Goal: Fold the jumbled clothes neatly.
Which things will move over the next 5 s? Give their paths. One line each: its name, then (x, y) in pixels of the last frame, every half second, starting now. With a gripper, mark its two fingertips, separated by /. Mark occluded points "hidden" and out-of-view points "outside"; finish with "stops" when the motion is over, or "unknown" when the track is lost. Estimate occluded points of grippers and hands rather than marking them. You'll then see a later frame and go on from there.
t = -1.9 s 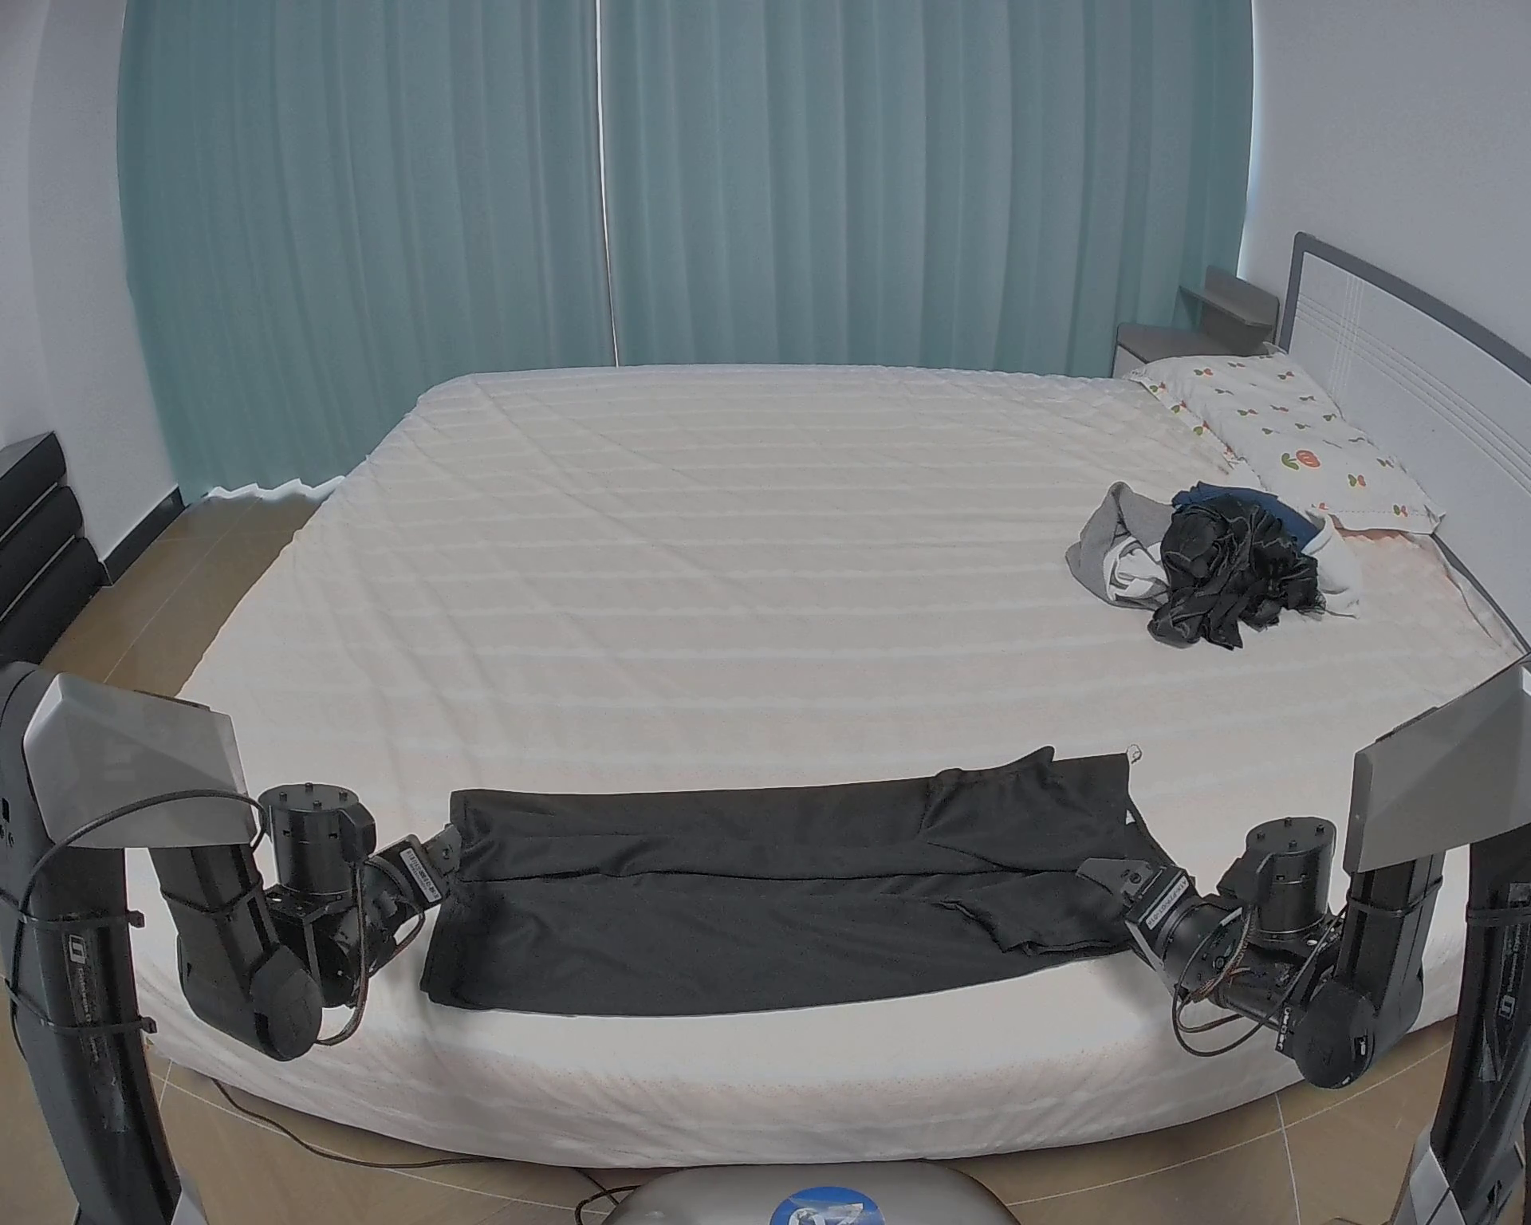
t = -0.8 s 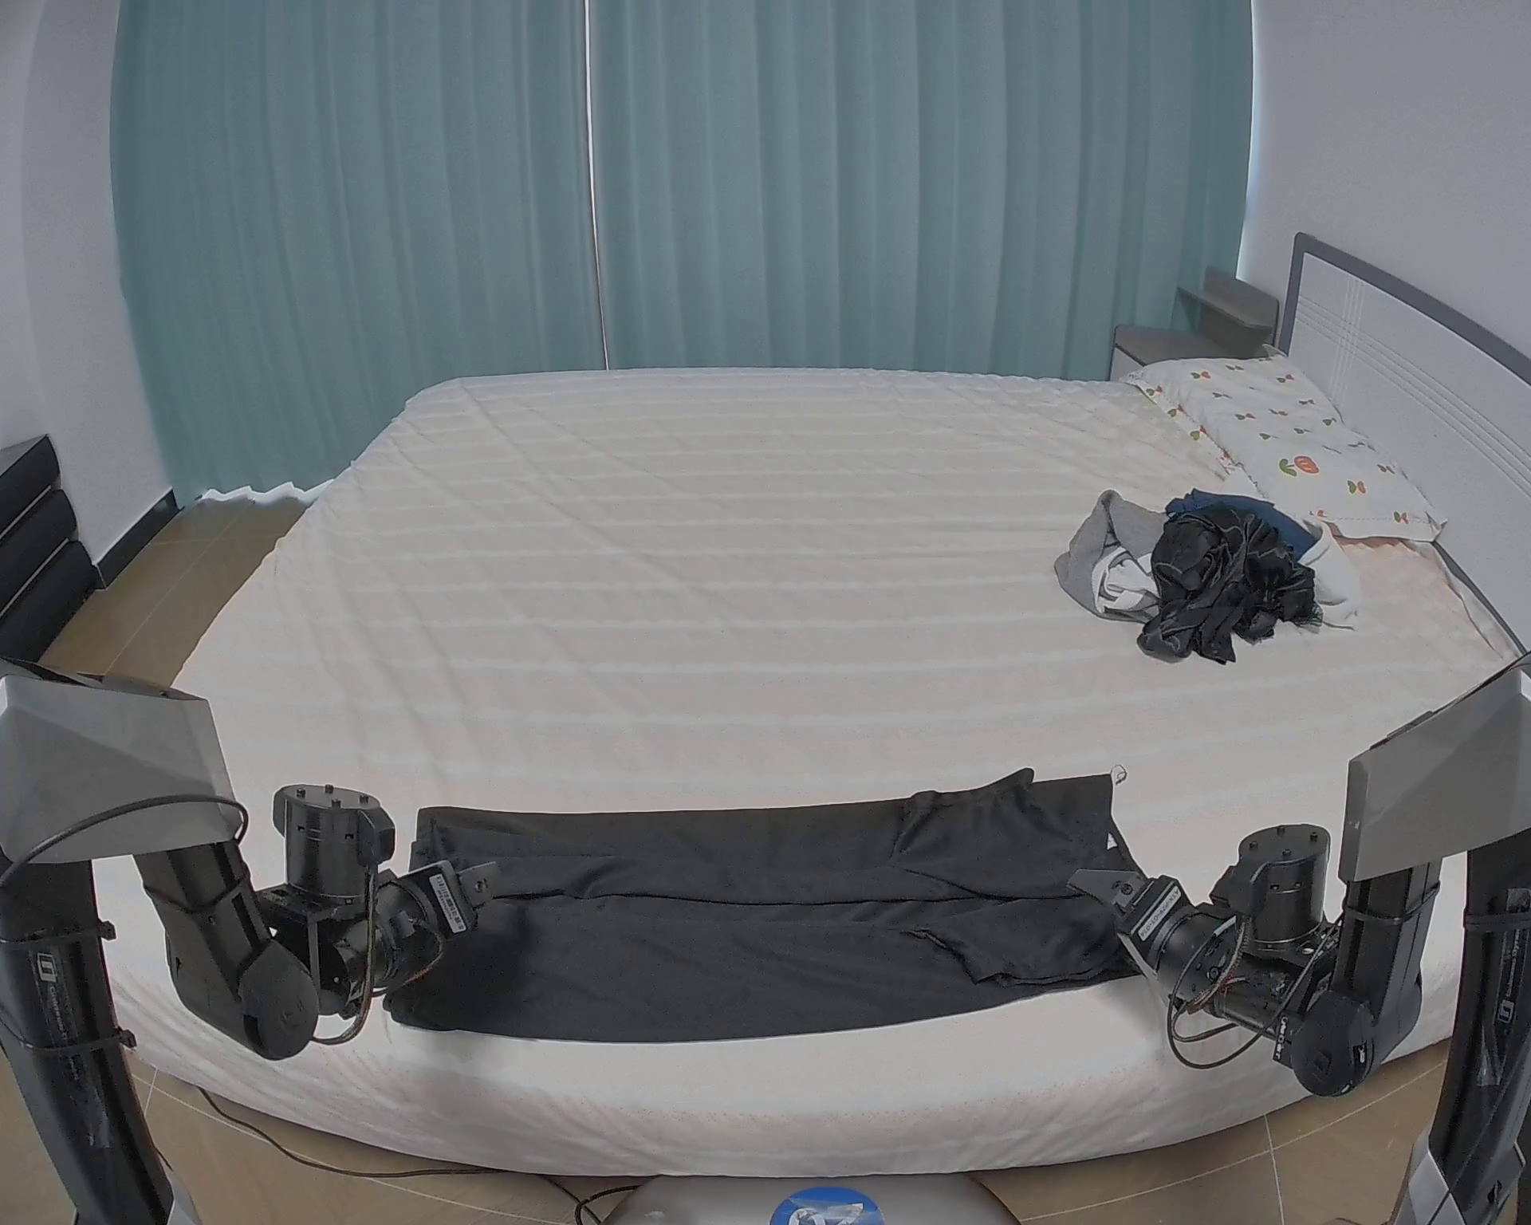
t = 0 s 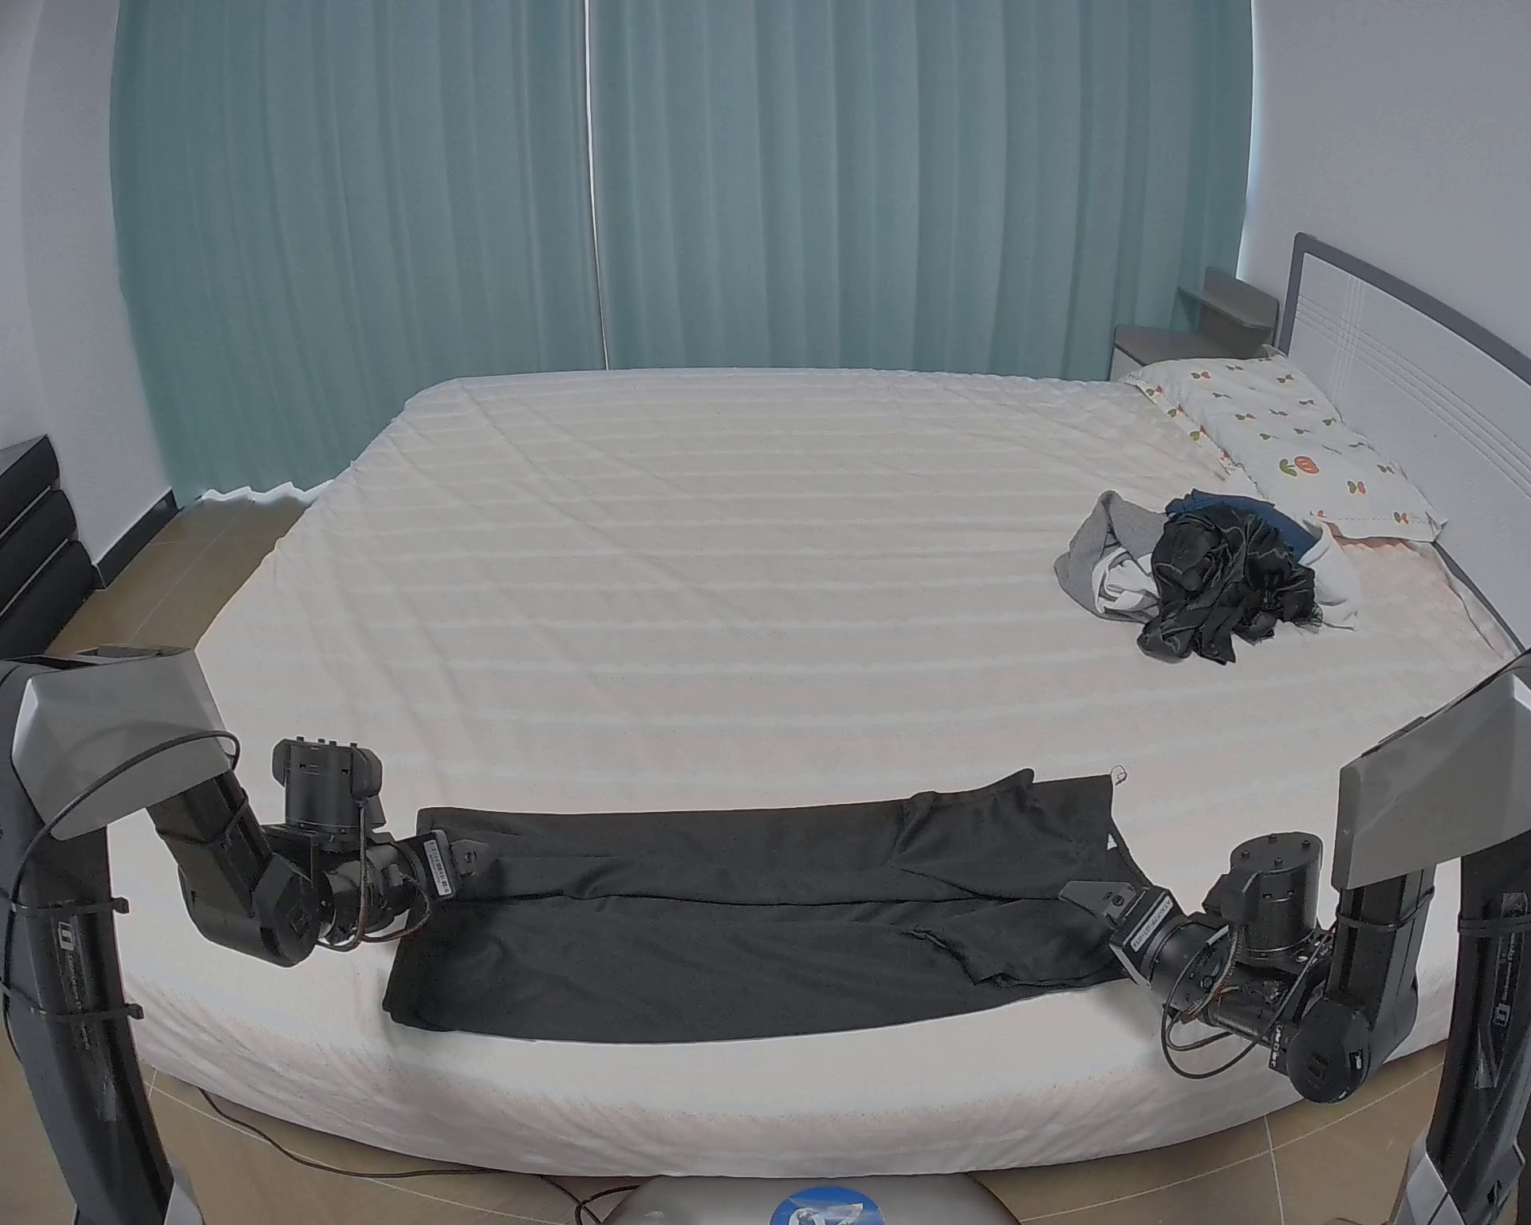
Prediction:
black trousers: (765, 914) (765, 914) (765, 916) (752, 914) (737, 912) (727, 914) (717, 916) (710, 903) (708, 886) (685, 884) (645, 885)
robot's left gripper: (398, 876)/(487, 852) (415, 897)/(504, 876) (453, 896)/(459, 894) (425, 867)/(431, 865) (358, 834)/(364, 831) (308, 820)/(314, 817) (389, 801)/(395, 798) (394, 805)/(401, 802) (396, 784)/(402, 781) (426, 780)/(433, 777) (510, 783)/(518, 780)

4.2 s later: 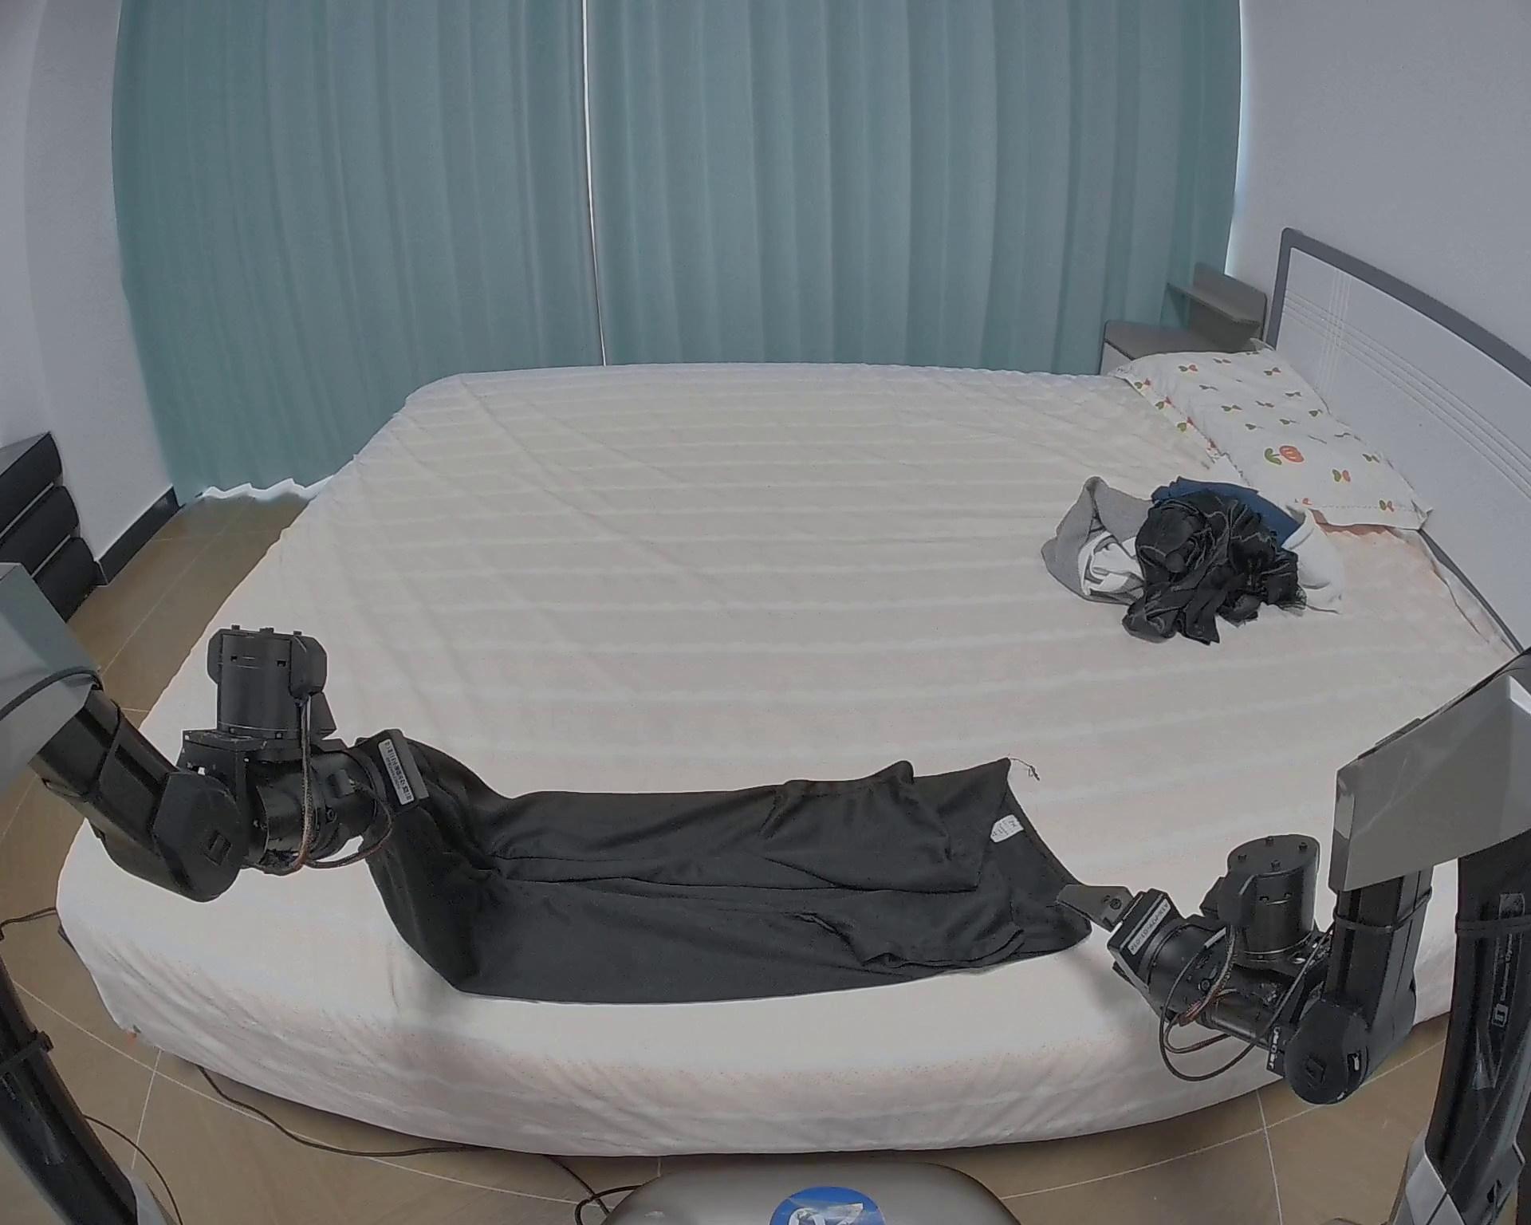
black trousers: (708, 883) (669, 884) (630, 885) (565, 881) (550, 888) (555, 892) (557, 892) (583, 892) (624, 892) (734, 897) (849, 900)
robot's left gripper: (405, 778)/(411, 776) (451, 778)/(458, 776) (545, 796)/(553, 794) (610, 798)/(618, 796) (665, 819)/(682, 815) (586, 844)/(703, 814) (463, 880)/(569, 838) (415, 901)/(508, 852) (406, 904)/(491, 846) (410, 917)/(495, 859) (411, 926)/(497, 871)
robot's right gripper: (1070, 886)/(1121, 955) (1074, 885)/(1124, 954) (1073, 887)/(1124, 956) (1071, 892)/(1122, 961) (1067, 902)/(1119, 969) (1066, 906)/(1119, 973) (1061, 914)/(1115, 979) (1061, 908)/(1118, 971) (1045, 895)/(1116, 945) (989, 897)/(1078, 927) (926, 879)/(1022, 903)

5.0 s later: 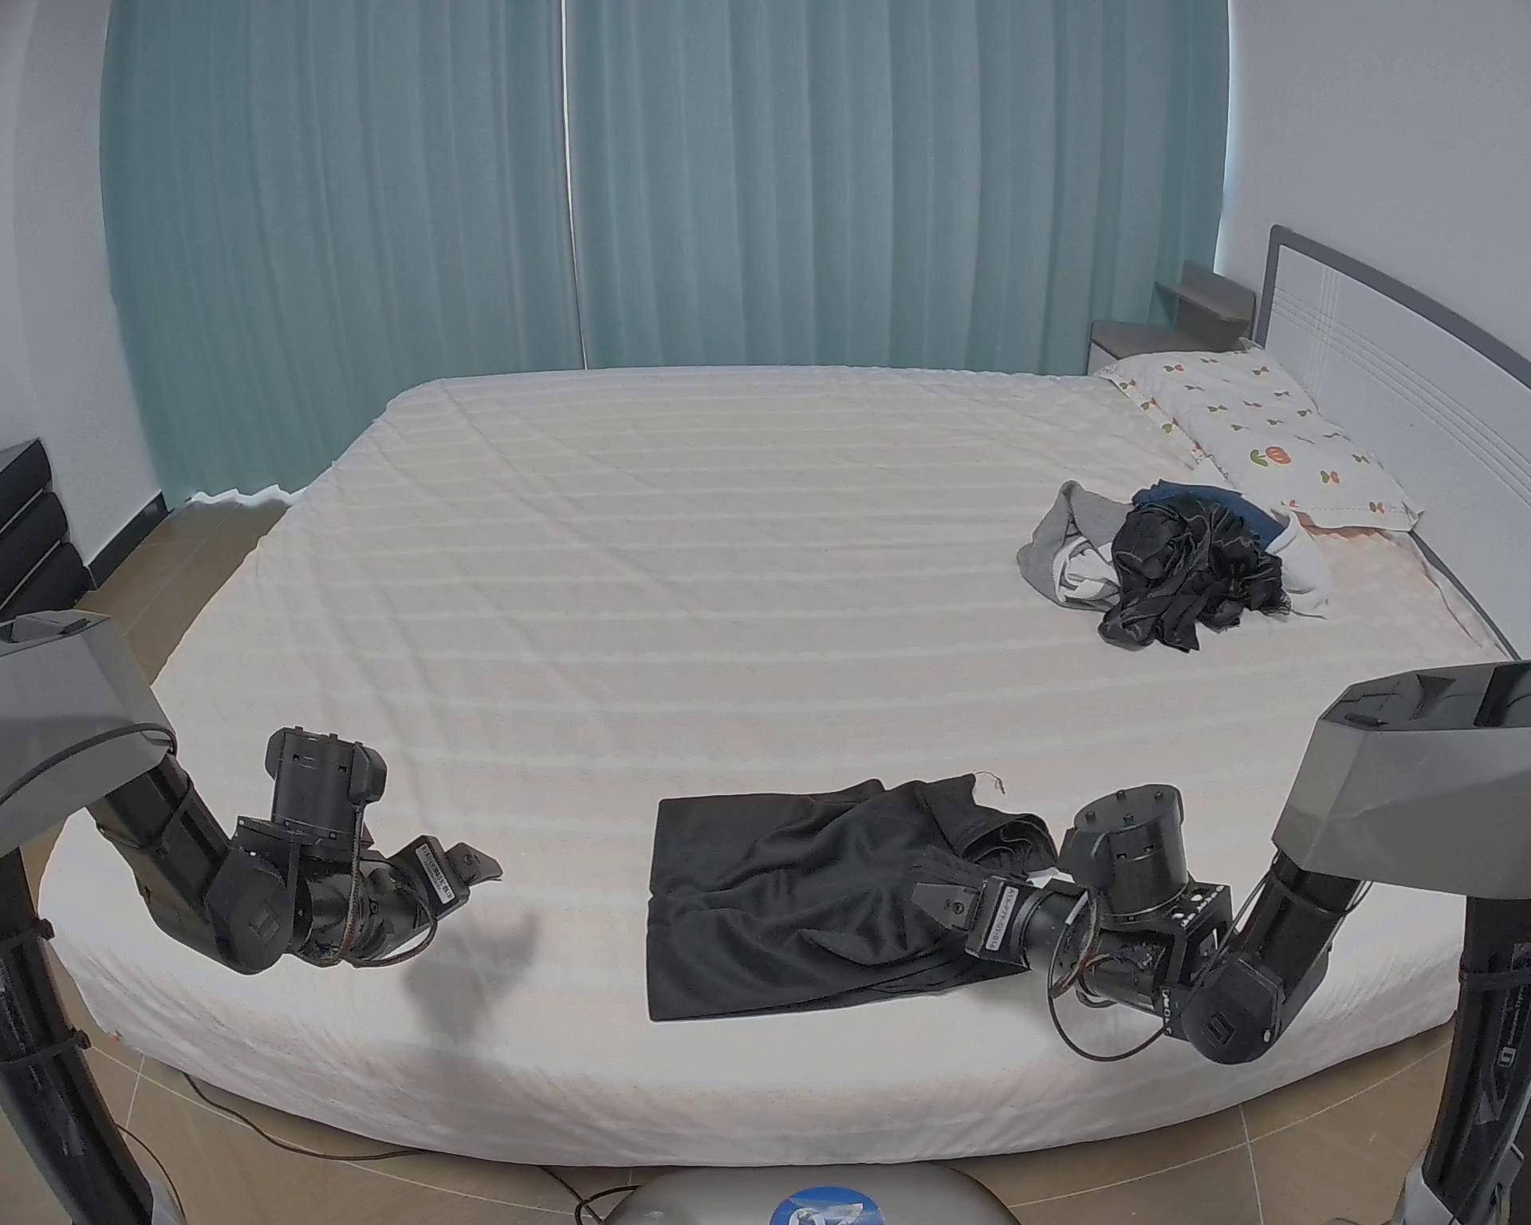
black trousers: (849, 900) (859, 905) (870, 911) (877, 914) (880, 915) (884, 916) (887, 927) (889, 945) (891, 951) stops
robot's right gripper: (926, 879)/(1022, 903) (936, 853)/(1038, 866) (931, 845)/(1013, 849) (1014, 888)/(1020, 888) (1080, 957)/(1085, 956) (1041, 913)/(1137, 916) (1003, 847)/(1082, 895) (942, 863)/(1023, 916) (944, 773)/(1016, 834) (1010, 739)/(1074, 802) (1016, 810)/(1088, 851)

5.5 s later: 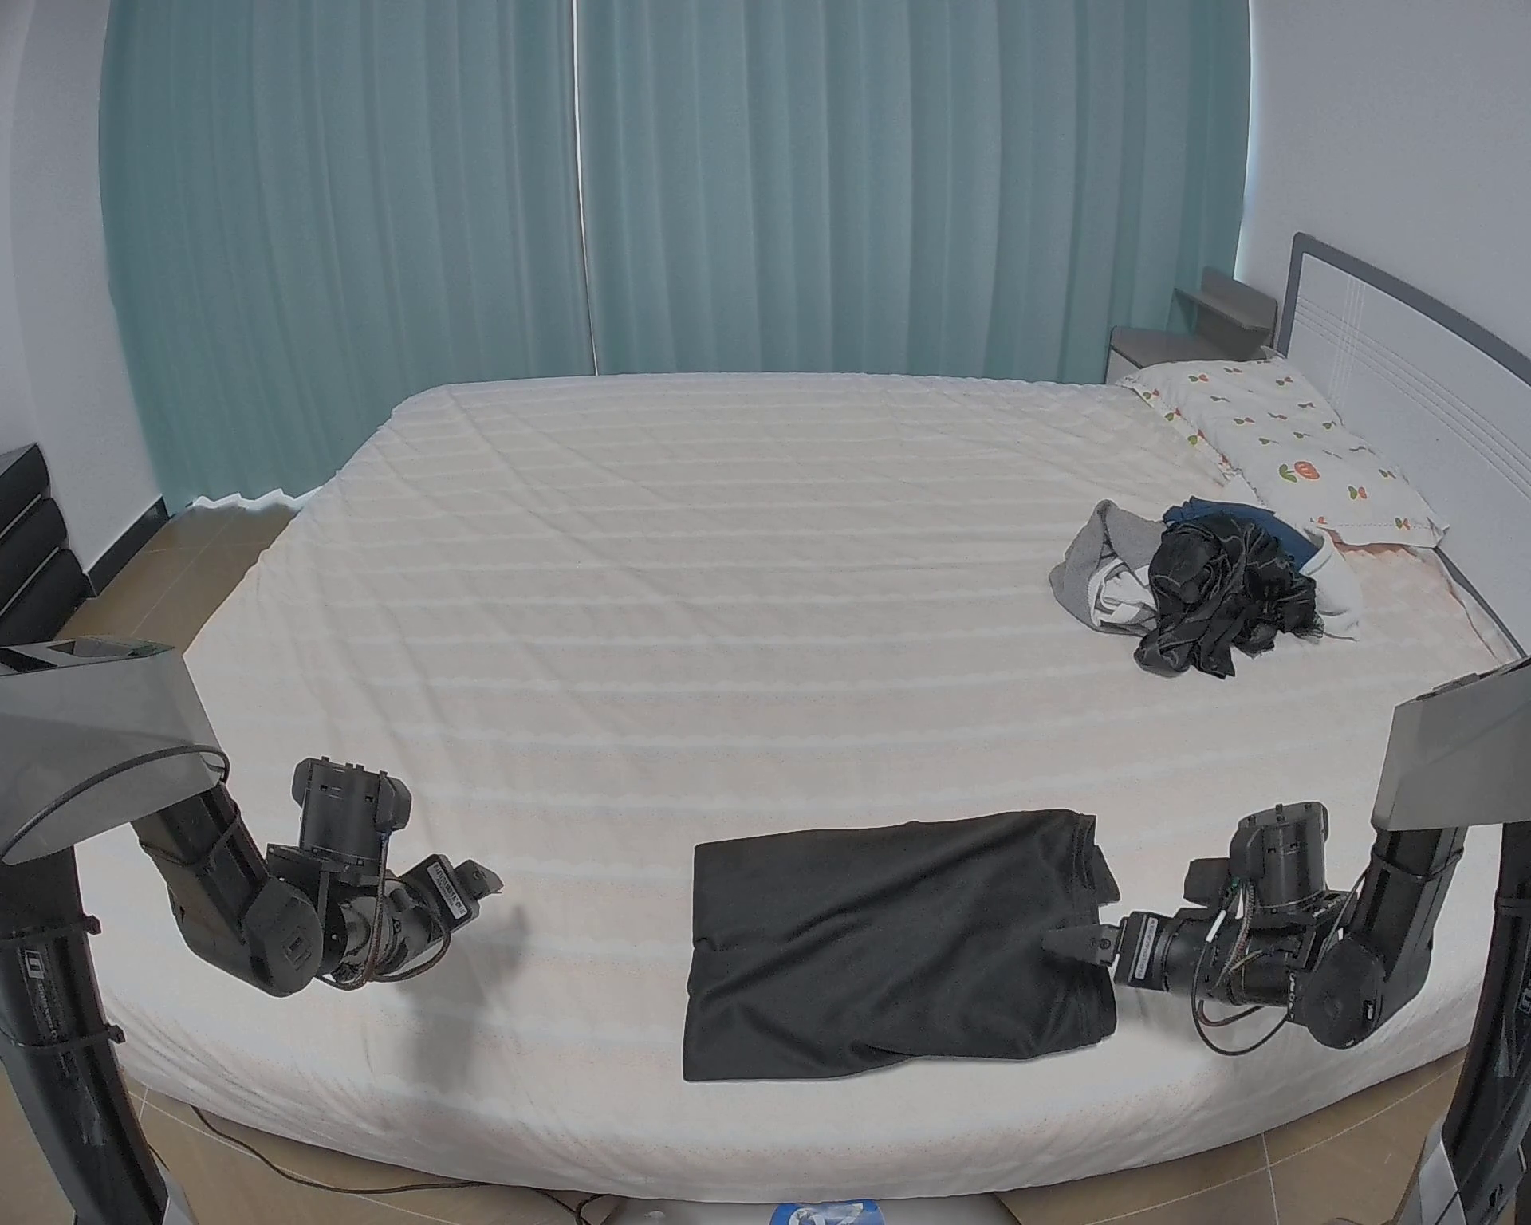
black trousers: (902, 947) (902, 947) (905, 951) (907, 952) (907, 952) (907, 949) (907, 944) (905, 928) (893, 900) (827, 900) (773, 909)
robot's left gripper: (413, 938)/(496, 883) (415, 940)/(499, 886) (416, 942)/(499, 888) (416, 943)/(499, 888) (415, 941)/(499, 887) (416, 942)/(499, 888) (417, 945)/(501, 891) (425, 949)/(511, 897) (434, 946)/(523, 895) (467, 926)/(560, 876) (485, 849)/(581, 799)
robot's right gripper: (1053, 934)/(1128, 950) (1094, 1008)/(1099, 1008) (1110, 1022)/(1129, 1024) (1086, 916)/(1156, 935) (1059, 811)/(1117, 854) (1086, 810)/(1089, 813) (1076, 784)/(1124, 837) (1110, 797)/(1155, 867) (1107, 811)/(1151, 883) (1100, 821)/(1145, 892) (1096, 827)/(1142, 896)

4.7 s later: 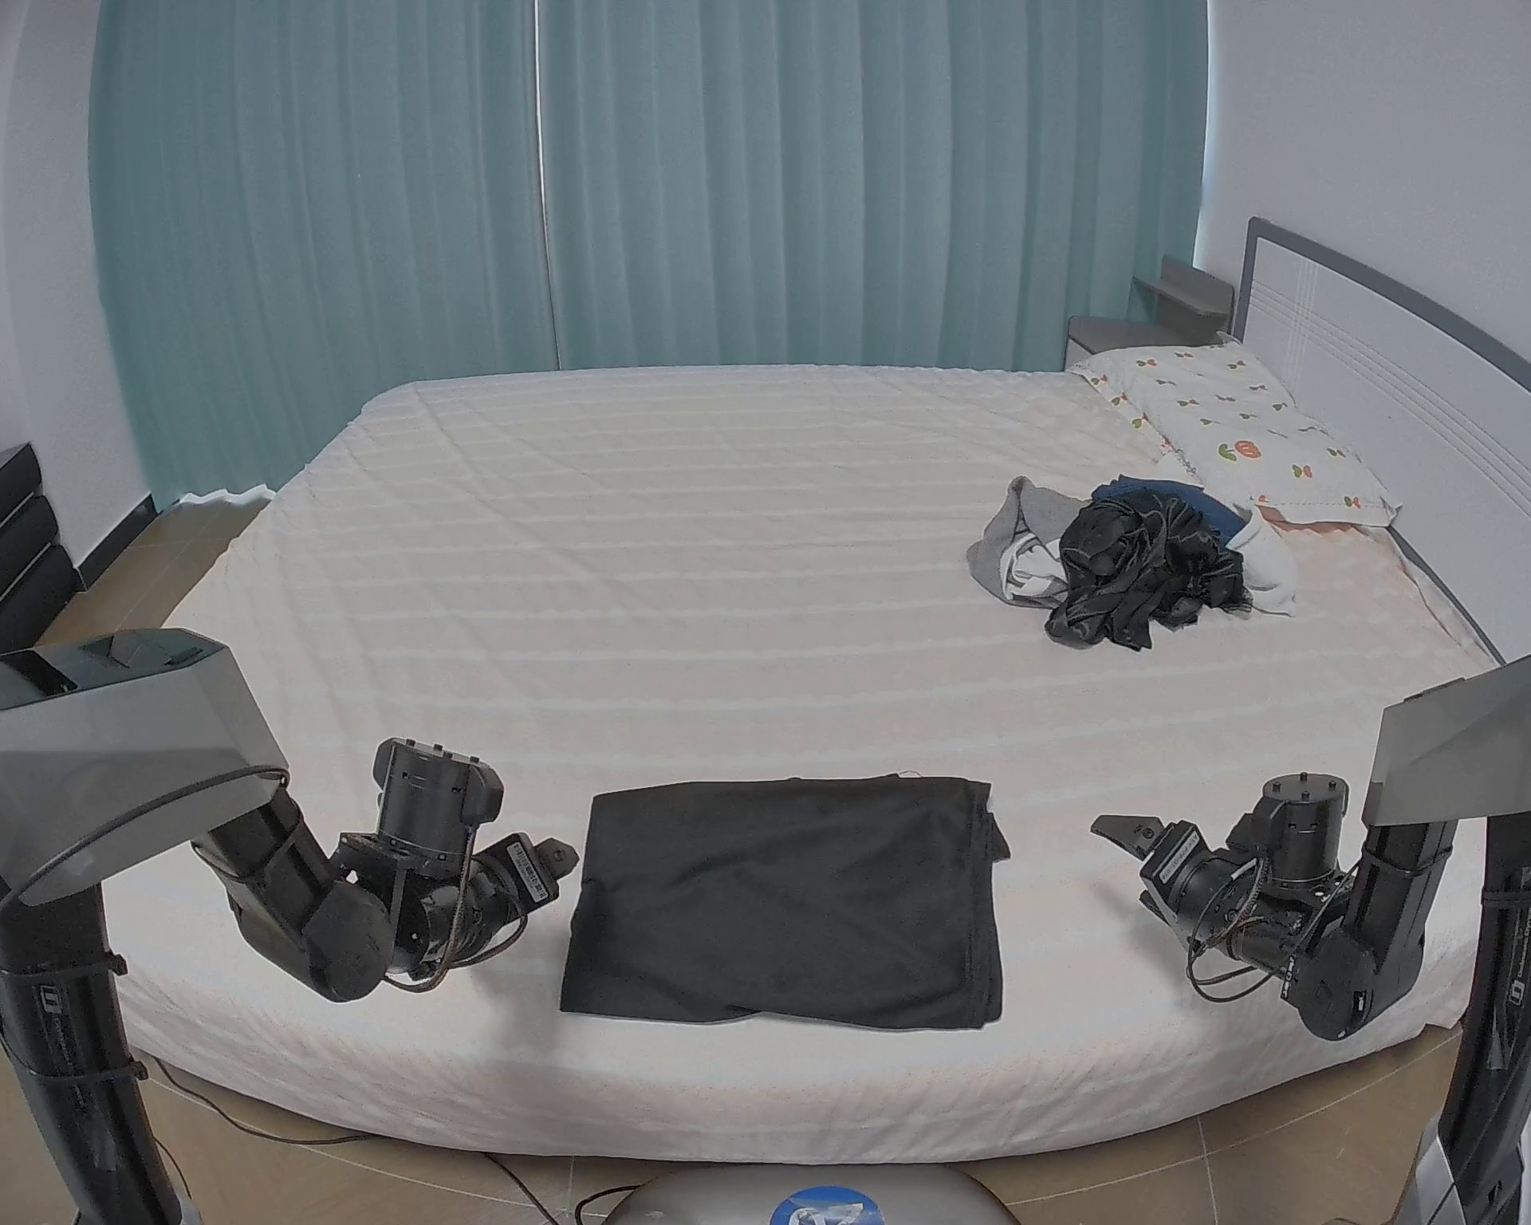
black trousers: (787, 902) (763, 914) stops
robot's left gripper: (473, 902)/(568, 851) (506, 830)/(600, 781) (542, 814)/(627, 764) (562, 818)/(621, 784) (581, 799)/(586, 795) (580, 801)/(585, 797) (580, 803)/(585, 800) (577, 806)/(583, 802) (535, 847)/(616, 796) (514, 817)/(588, 754) (509, 820)/(582, 756)
robot's right gripper: (1102, 816)/(1146, 887) (1091, 834)/(1137, 903) (1061, 878)/(1112, 941) (1052, 889)/(1105, 951) (1006, 921)/(1070, 972) (932, 967)/(1011, 988) (964, 1011)/(968, 1012) (978, 1024)/(983, 1025) (942, 960)/(1027, 974) (922, 802)/(1001, 835) (931, 788)/(958, 801)

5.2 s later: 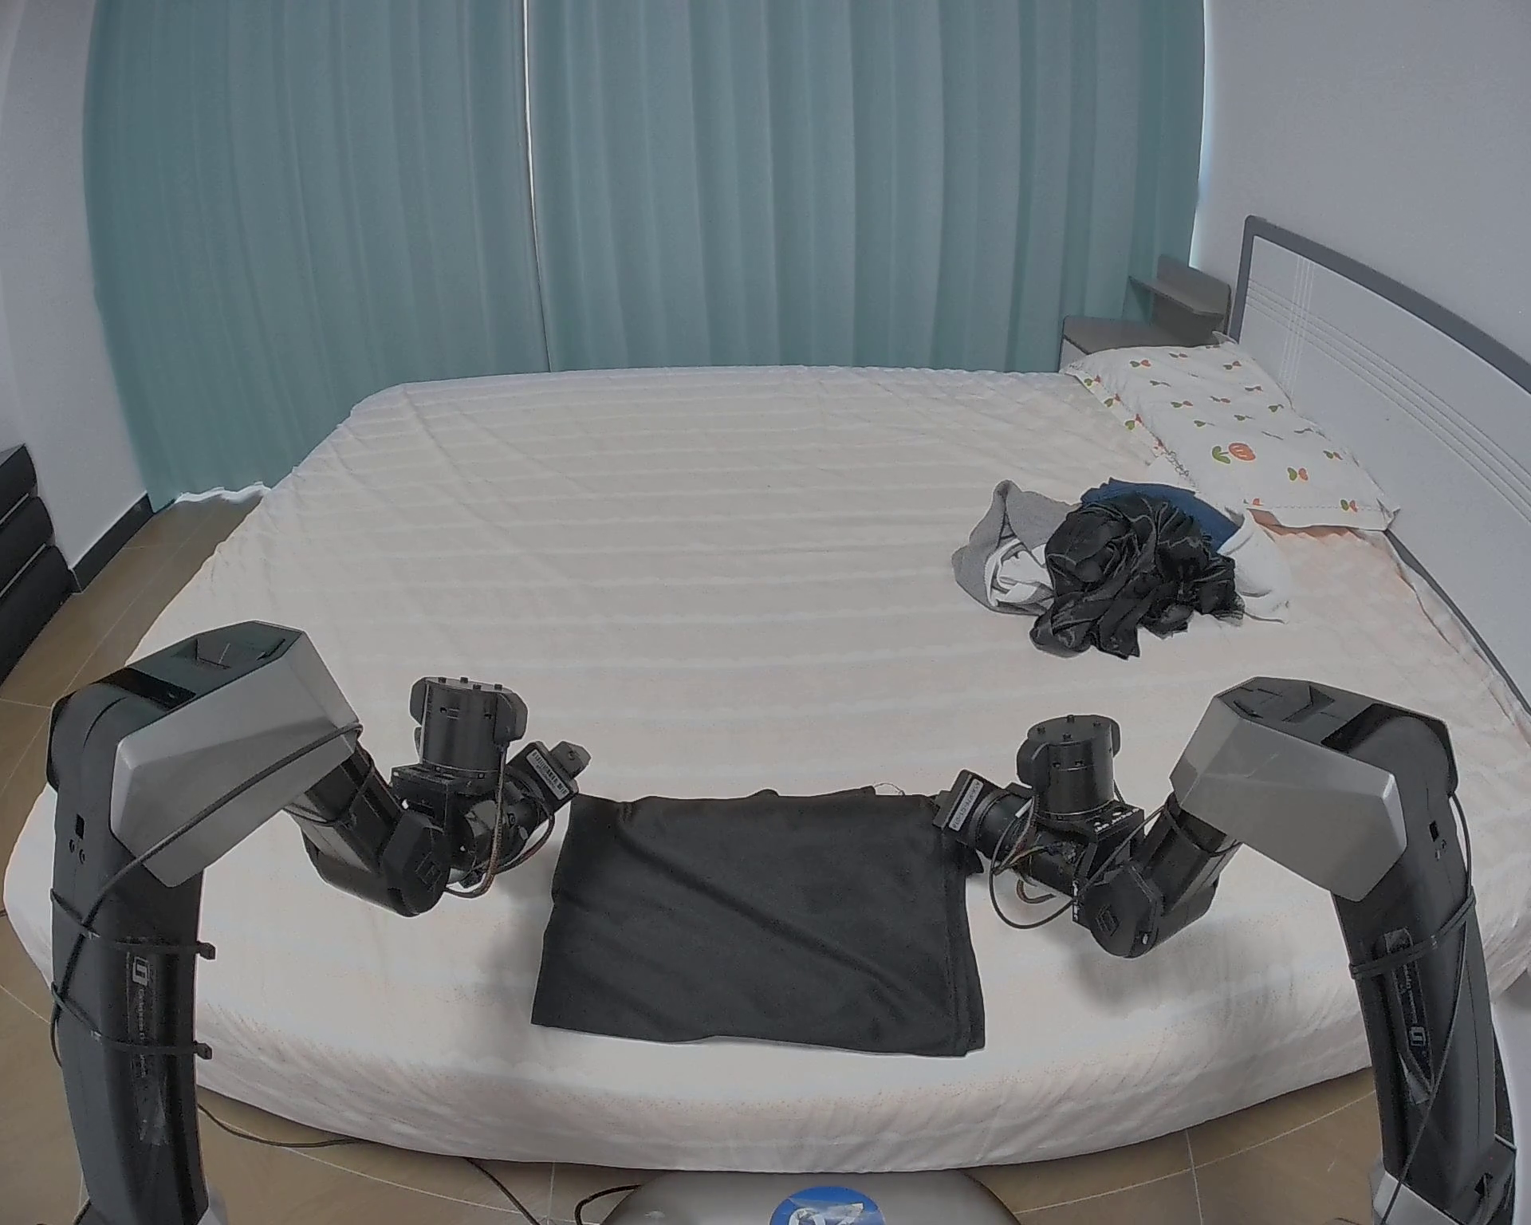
robot's left gripper: (509, 820)/(583, 757) (509, 823)/(583, 760) (511, 828)/(586, 765) (534, 872)/(620, 835) (562, 891)/(653, 865) (605, 885)/(610, 884) (578, 883)/(584, 882) (577, 879)/(584, 877) (573, 881)/(579, 879) (570, 886)/(576, 884) (571, 896)/(577, 895)
robot's right gripper: (949, 785)/(954, 787) (973, 769)/(977, 771) (947, 769)/(1014, 810) (1001, 834)/(1070, 886) (1030, 836)/(1083, 901) (1032, 866)/(1084, 931) (1029, 880)/(1079, 947) stops

